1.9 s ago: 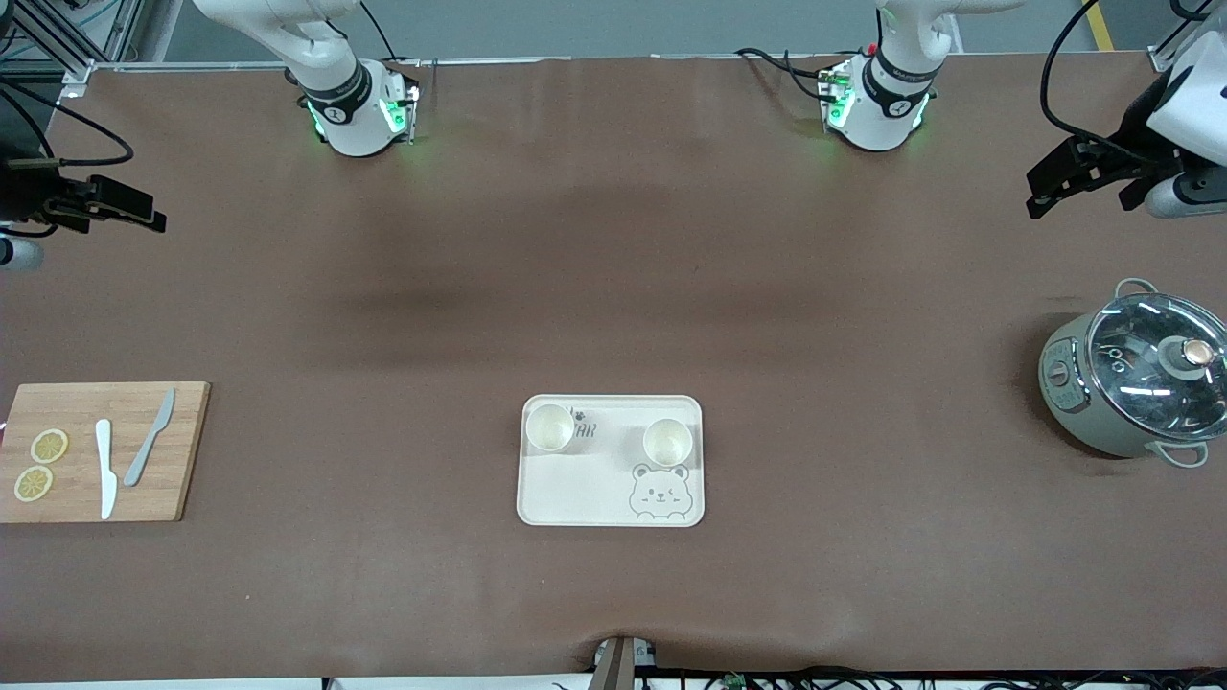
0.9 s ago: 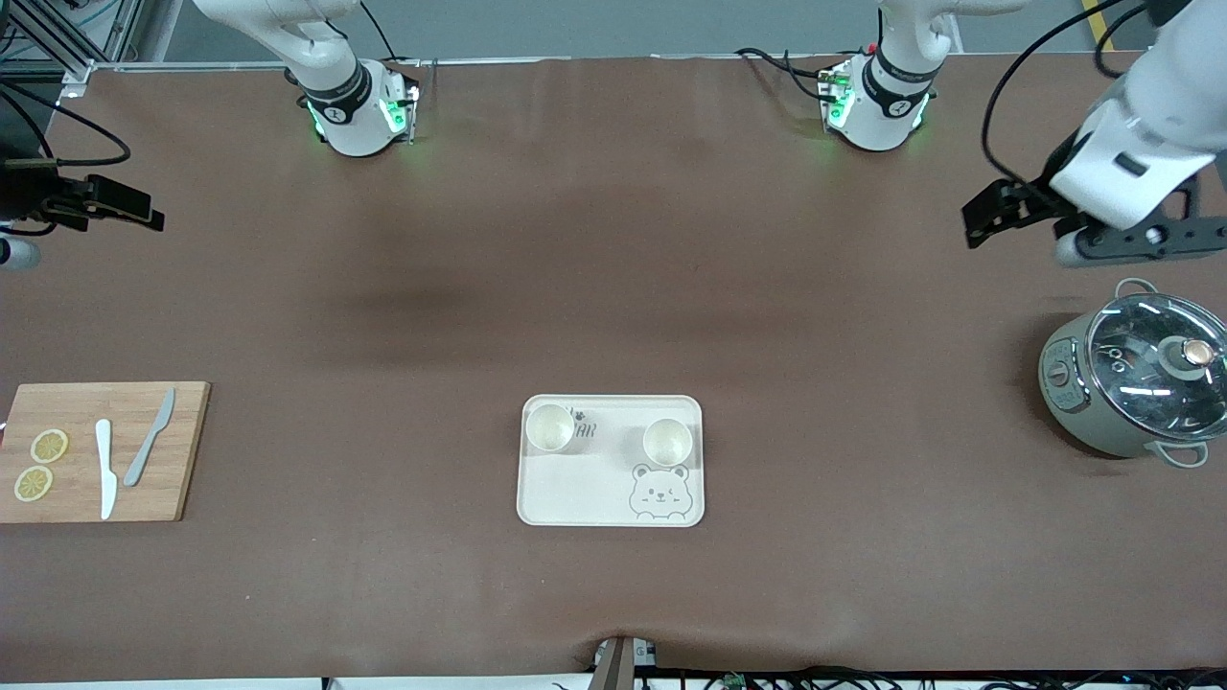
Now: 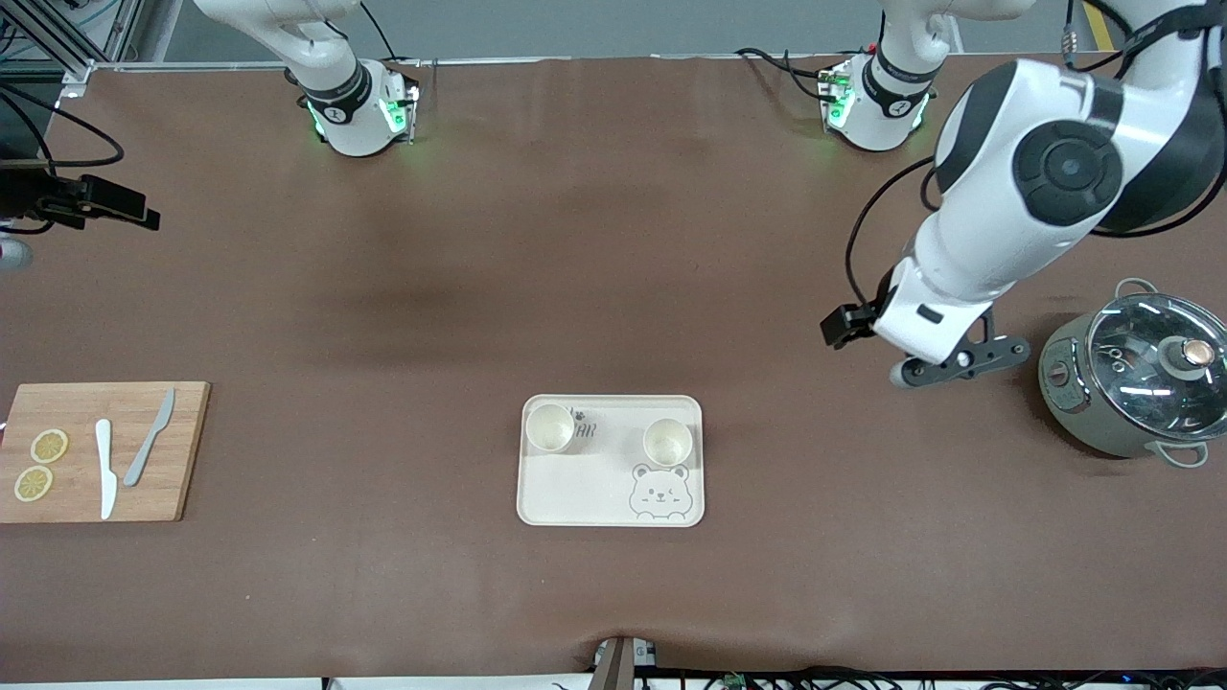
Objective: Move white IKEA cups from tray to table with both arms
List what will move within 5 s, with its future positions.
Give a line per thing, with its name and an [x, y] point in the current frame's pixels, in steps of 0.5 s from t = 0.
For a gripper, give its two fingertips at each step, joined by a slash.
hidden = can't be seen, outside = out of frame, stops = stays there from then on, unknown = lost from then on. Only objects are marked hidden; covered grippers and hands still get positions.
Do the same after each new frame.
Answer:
white cup: [667, 443] [667, 443] [667, 443] [667, 443] [667, 443] [667, 443] [667, 443] [666, 438] [676, 446] [741, 463] [827, 449]
robot's left gripper: [836, 342]/[904, 327] [751, 390]/[809, 367] [709, 417]/[761, 392] [673, 432]/[722, 406] [667, 431]/[714, 407] [664, 430]/[710, 406] [659, 435]/[701, 412] [675, 429]/[685, 424] [691, 439]/[693, 438] [759, 459]/[761, 458] [852, 445]/[853, 445]
robot's right gripper: [88, 222]/[156, 222] [88, 222]/[156, 222] [80, 225]/[148, 226] [126, 266]/[190, 267] [124, 298]/[190, 300] [157, 310]/[221, 310] [239, 331]/[301, 323] [367, 367]/[421, 365] [458, 392]/[505, 399] [503, 422]/[547, 434] [516, 430]/[559, 443]

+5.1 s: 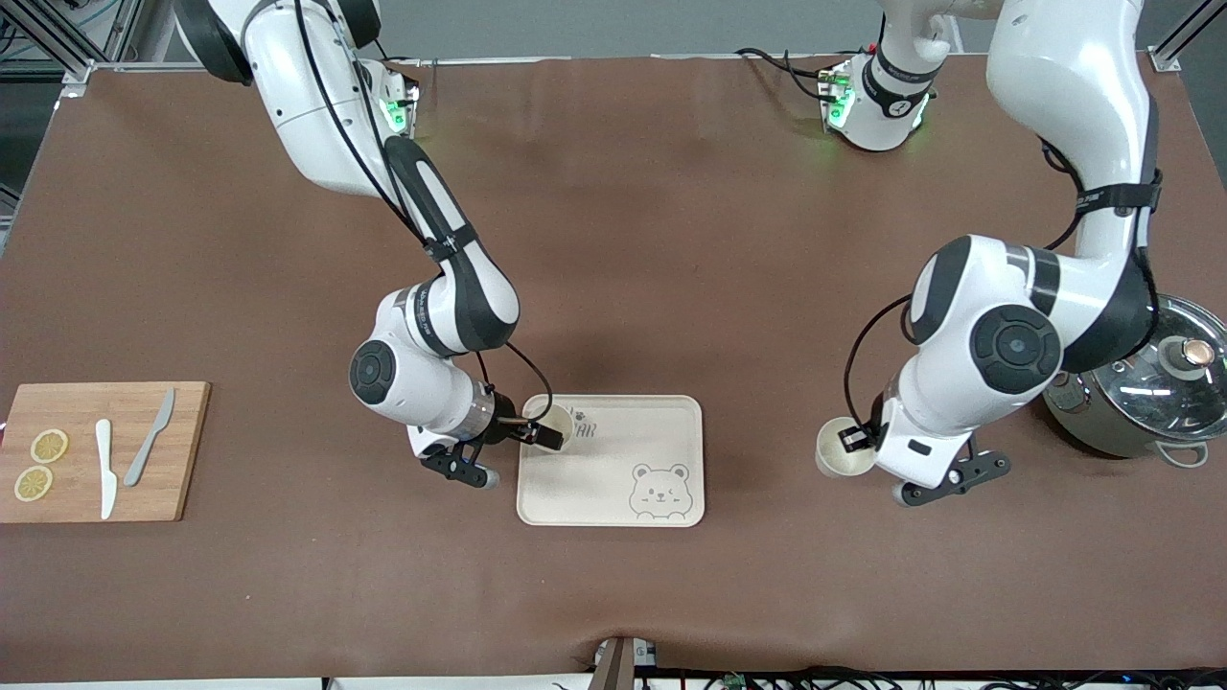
white cup: [550, 427] [550, 426] [548, 424] [524, 407] [422, 401] [358, 387] [325, 367] [292, 346] [284, 339] stops
white cup: [844, 447] [908, 416] [911, 404] [888, 384] [890, 382] [891, 384] stops
robot's left gripper: [864, 442]/[866, 441] [929, 414]/[931, 413] [933, 404]/[935, 404] [907, 383]/[909, 383] [909, 378]/[911, 378] [912, 387]/[913, 386] [905, 403]/[920, 401] [946, 427]/[999, 416] [1009, 407]/[1073, 392] [1080, 369]/[1153, 349] [1114, 339]/[1192, 320]
robot's right gripper: [516, 430]/[559, 443] [532, 419]/[574, 435] [542, 409]/[576, 422] [514, 390]/[548, 404] [404, 397]/[439, 406] [305, 358]/[341, 359] [271, 333]/[304, 330] [260, 325]/[291, 321] stops

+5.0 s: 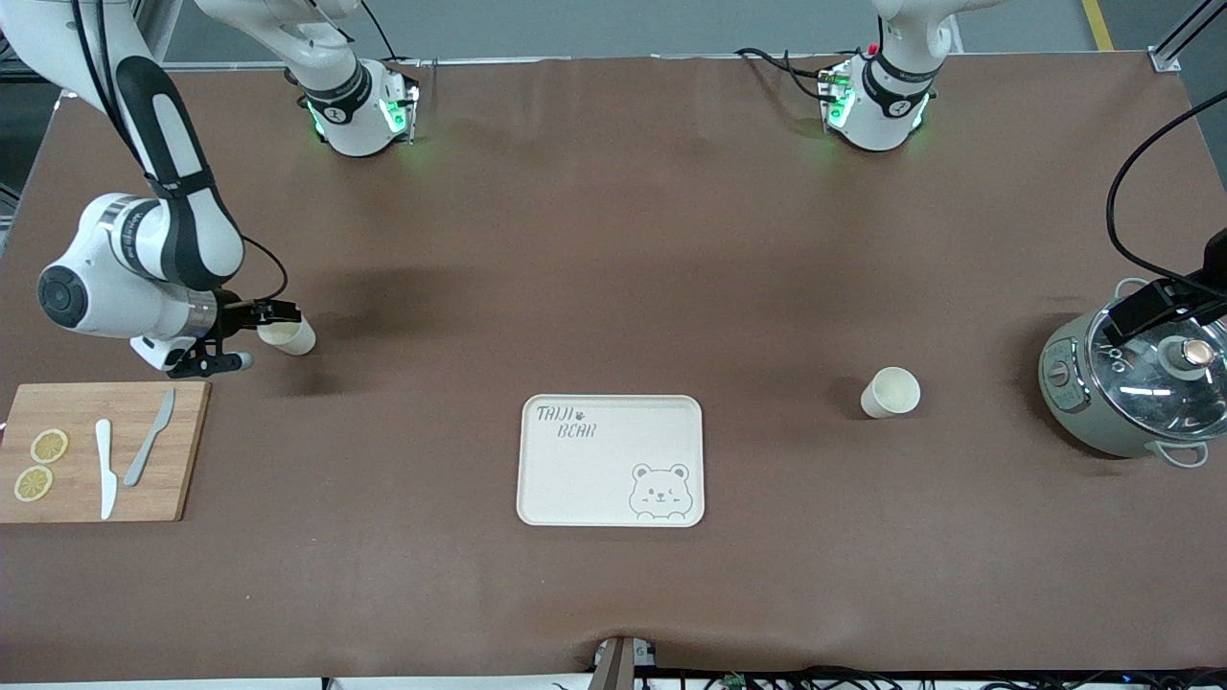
robot's left gripper: [1113, 339]/[1192, 320] [1092, 298]/[1173, 280] [1080, 238]/[1166, 220] [1070, 245]/[1153, 229] [1052, 253]/[1132, 239] [1044, 243]/[1124, 229] [1033, 233]/[1112, 220] [1036, 227]/[1115, 214] [1037, 225]/[1116, 211] [1031, 224]/[1110, 210] [1012, 219]/[1092, 208]
robot's right gripper: [256, 323]/[297, 316] [233, 320]/[275, 311] [224, 327]/[266, 320] [235, 335]/[283, 328] [270, 362]/[323, 351] [147, 378]/[215, 364] [50, 294]/[134, 281] [92, 255]/[169, 250] [114, 247]/[195, 241] [50, 238]/[132, 236] [49, 233]/[131, 230]

